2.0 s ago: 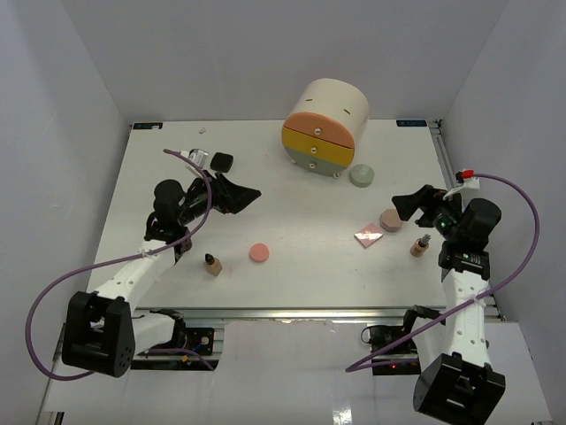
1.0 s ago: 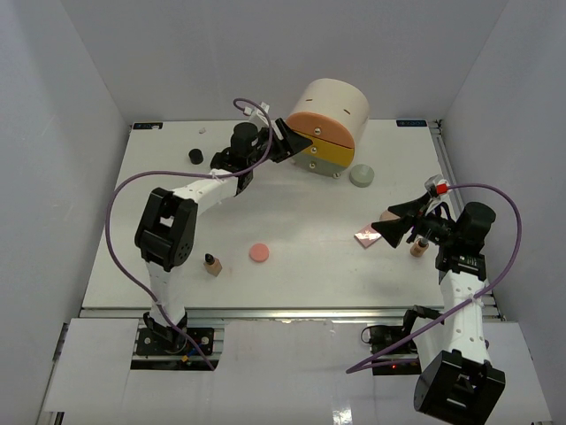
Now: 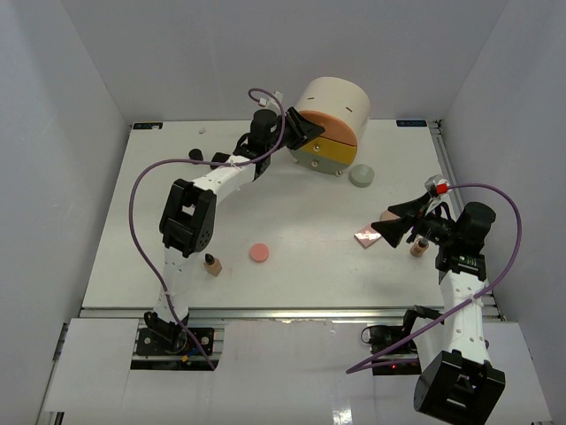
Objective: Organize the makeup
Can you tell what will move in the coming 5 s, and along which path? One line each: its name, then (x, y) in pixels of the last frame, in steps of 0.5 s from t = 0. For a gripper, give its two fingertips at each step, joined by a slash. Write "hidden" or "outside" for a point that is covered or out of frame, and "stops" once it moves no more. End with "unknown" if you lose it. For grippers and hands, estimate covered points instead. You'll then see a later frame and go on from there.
orange drawer with knob: (325, 121) (325, 122) (322, 131) (317, 140) stops
square foundation bottle with black cap: (212, 265) (212, 265) (212, 265) (212, 265) (212, 265) (212, 265) (212, 265) (212, 265) (212, 265) (247, 220) (301, 150)
robot's left gripper: (316, 134)/(323, 129) (318, 129)/(322, 126) (313, 144)/(316, 141) (307, 158)/(315, 153) (297, 155)/(314, 149) (255, 177)/(277, 183) (193, 193)/(222, 201) (153, 201)/(186, 199) (153, 202)/(185, 200) (153, 202)/(185, 200) (161, 201)/(193, 202)
robot's right gripper: (372, 222)/(388, 207) (372, 222)/(388, 207) (372, 221)/(389, 207) (372, 223)/(387, 206) (371, 225)/(385, 208) (351, 236)/(363, 214) (276, 254)/(279, 227) (213, 273)/(224, 251) (203, 271)/(212, 254) (214, 264)/(217, 254) (283, 137)/(290, 126)

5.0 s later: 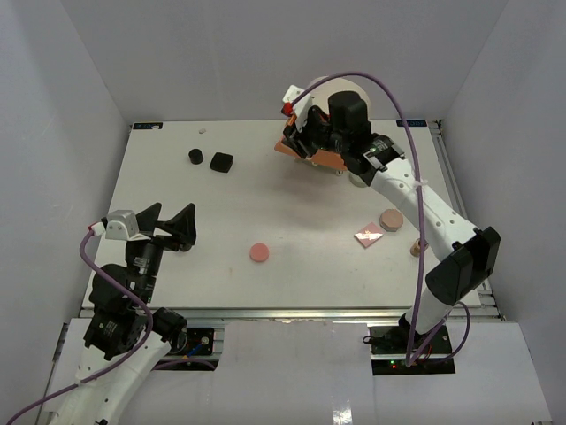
square foundation bottle with black cap: (301, 150) hidden hidden hidden hidden (330, 149) stops
robot's right gripper: (280, 142)/(287, 131) (311, 115)/(318, 105) (327, 126)/(334, 116) (327, 131)/(334, 123) (320, 140)/(327, 131) (314, 142)/(329, 118) (302, 135)/(318, 111) (341, 161)/(351, 139) (333, 164)/(339, 143) (331, 152)/(335, 137) (329, 150)/(332, 133)

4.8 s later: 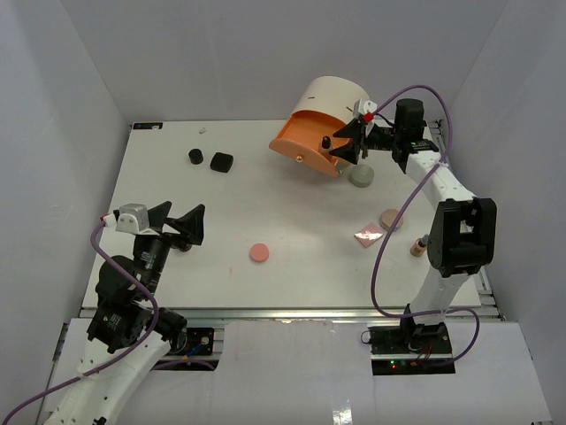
square foundation bottle with black cap: (327, 148) (326, 147) (326, 146) (325, 142) (320, 128) (316, 117) hidden (315, 141) stops
robot's left gripper: (171, 200)/(202, 203) (172, 200)/(203, 203) (172, 200)/(203, 203) (173, 200)/(204, 203) (173, 200)/(204, 203) (173, 200)/(204, 203) (173, 200)/(204, 203) (173, 200)/(204, 203) (187, 201)/(216, 208) (202, 202)/(230, 213) (211, 203)/(238, 213)
robot's right gripper: (329, 151)/(333, 135) (327, 151)/(330, 134) (321, 153)/(322, 138) (320, 148)/(321, 138) (322, 124)/(325, 115) (303, 141)/(307, 131) (319, 140)/(324, 130) (316, 140)/(325, 122) (382, 214)/(397, 193) (412, 245)/(436, 231) (415, 256)/(442, 244)

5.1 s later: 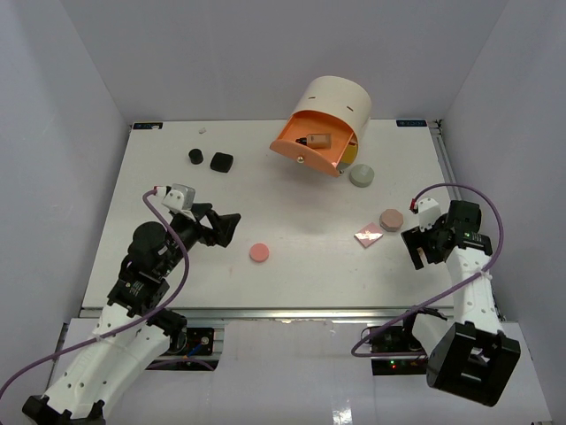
round foundation bottle with pump cap: (420, 246) (420, 246) hidden (373, 201) (354, 204) (350, 206) (349, 209) stops
robot's left gripper: (213, 204)/(239, 214) (215, 205)/(241, 215) (218, 206)/(244, 218) (240, 211)/(260, 228) (284, 216)/(302, 239) (317, 211)/(338, 237) (333, 197)/(355, 221) (347, 208)/(356, 220) (344, 207)/(360, 226) (346, 208)/(357, 221) (346, 209)/(357, 221)
robot's right gripper: (413, 259)/(439, 248) (408, 255)/(428, 247) (411, 249)/(421, 244) (384, 211)/(391, 203) (343, 214)/(343, 208) (344, 213)/(343, 208) (343, 217)/(343, 212) stops

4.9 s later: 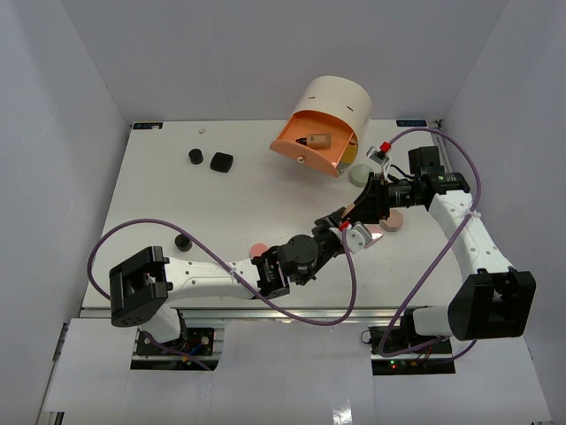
round foundation bottle with pump cap: (348, 211) (347, 212) (337, 222) (315, 169) (314, 113) hidden hidden (333, 155) (333, 155) (333, 155) (336, 151)
robot's left gripper: (346, 209)/(357, 221) (348, 212)/(357, 225) (334, 218)/(344, 231) (297, 192)/(309, 201) (304, 121)/(317, 127) (307, 129)/(318, 137) (302, 124)/(323, 138) (299, 114)/(322, 128) (286, 148)/(286, 148) (287, 167)/(287, 167) (301, 161)/(301, 161)
robot's right gripper: (341, 219)/(341, 215) (341, 220)/(341, 213) (344, 218)/(346, 210) (363, 201)/(369, 191) (368, 209)/(374, 199) (371, 211)/(377, 200) stops

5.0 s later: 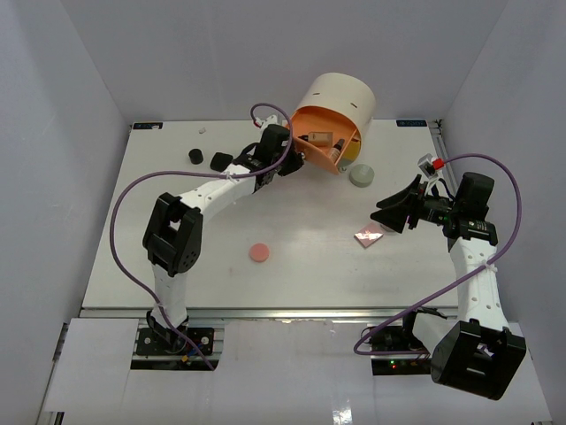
cream rounded drawer organizer: (333, 120) (343, 111) (346, 109) (351, 106) stops
orange drawer with knob: (316, 140) (330, 130) (337, 128) (347, 124) (356, 120) (356, 120) (356, 124) (356, 125) stops
square foundation bottle with black cap: (317, 138) (331, 128) (338, 127) (350, 122) (359, 116) (360, 117) (360, 123) (360, 124) (360, 124) (360, 125) (360, 130)
round foundation bottle with pump cap: (336, 151) (351, 139) (358, 137) (370, 129) (380, 123) (381, 123) (381, 128) (381, 128) stops
robot's left gripper: (302, 161)/(302, 161) (314, 140)/(314, 140) (317, 141)/(317, 141) (323, 133)/(323, 133) (335, 131)/(335, 131) (340, 129)/(340, 128) (318, 154)/(325, 152) (270, 170)/(288, 171) (247, 204)/(266, 209) (246, 214)/(265, 218) (250, 216)/(269, 219)
robot's right gripper: (371, 213)/(377, 203) (371, 213)/(377, 203) (370, 215)/(377, 204) (369, 219)/(377, 201) (369, 219)/(378, 202) (370, 218)/(379, 202) (370, 217)/(380, 201) (376, 145)/(399, 128) (369, 117)/(391, 100) (367, 105)/(384, 88) (377, 96)/(379, 93)

